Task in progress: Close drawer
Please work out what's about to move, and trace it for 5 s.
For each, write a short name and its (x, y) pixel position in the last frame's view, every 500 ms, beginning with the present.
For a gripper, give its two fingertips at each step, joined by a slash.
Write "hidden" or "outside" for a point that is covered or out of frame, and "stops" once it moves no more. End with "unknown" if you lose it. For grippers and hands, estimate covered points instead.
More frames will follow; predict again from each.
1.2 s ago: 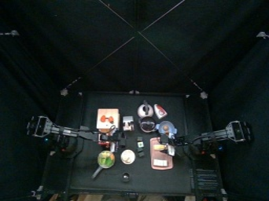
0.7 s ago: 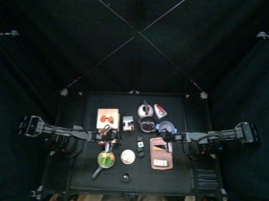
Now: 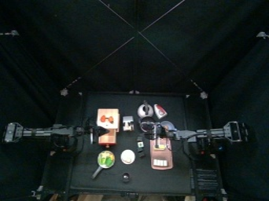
wooden drawer with red front: (107, 137) (107, 137) (107, 137) (107, 137) (107, 137) (107, 137) (107, 136) (107, 134) (108, 130) (108, 127) (108, 126)
left gripper: (109, 132)/(109, 131) (107, 125)/(107, 123) (105, 118)/(104, 116) (104, 115)/(104, 113) stops
right gripper: (141, 136)/(141, 134) (129, 141)/(129, 139) (118, 145)/(118, 144) (111, 148)/(111, 146) (108, 149)/(108, 148) (107, 147)/(107, 146) (106, 146)/(106, 145) (106, 145)/(106, 143) (106, 140)/(106, 138) (107, 136)/(107, 134) (107, 135)/(107, 133)

